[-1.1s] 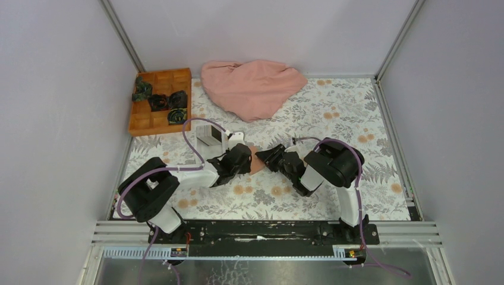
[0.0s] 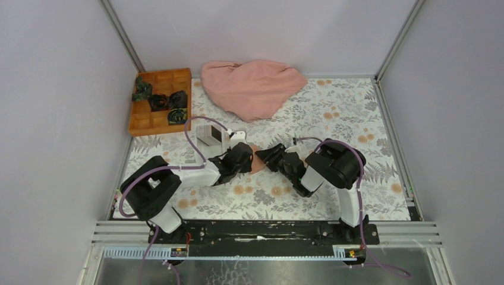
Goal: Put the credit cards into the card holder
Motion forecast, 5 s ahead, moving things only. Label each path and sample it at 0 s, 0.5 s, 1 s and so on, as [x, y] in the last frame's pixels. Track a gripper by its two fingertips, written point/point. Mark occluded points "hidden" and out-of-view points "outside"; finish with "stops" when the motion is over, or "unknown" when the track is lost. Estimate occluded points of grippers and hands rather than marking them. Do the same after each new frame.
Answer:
robot's right gripper: [256, 152]/[259, 156] [260, 155]/[263, 158] [265, 157]/[268, 161] [267, 160]/[271, 164] [273, 163]/[276, 167] [277, 162]/[280, 166] [275, 159]/[278, 162] [273, 159]/[275, 162] stops

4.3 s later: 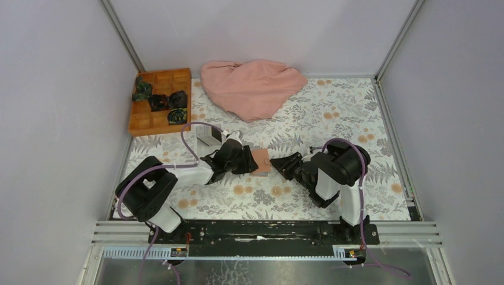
robot's left gripper: [250, 167]/[259, 166] [254, 165]/[262, 164] [255, 165]/[261, 164] [255, 166]/[261, 164] [255, 166]/[261, 164] [255, 166]/[261, 164] [256, 165]/[261, 164] stops

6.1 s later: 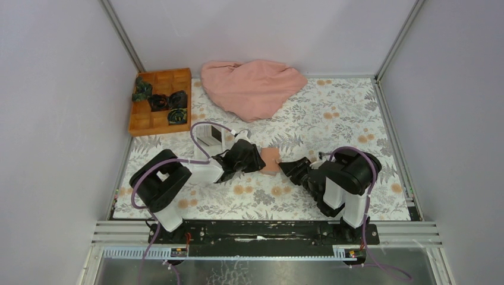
robot's right gripper: [280, 162]/[284, 166] [282, 160]/[284, 163] [277, 160]/[280, 163] [276, 159]/[279, 162] [277, 160]/[279, 163] [275, 159]/[277, 162] stops

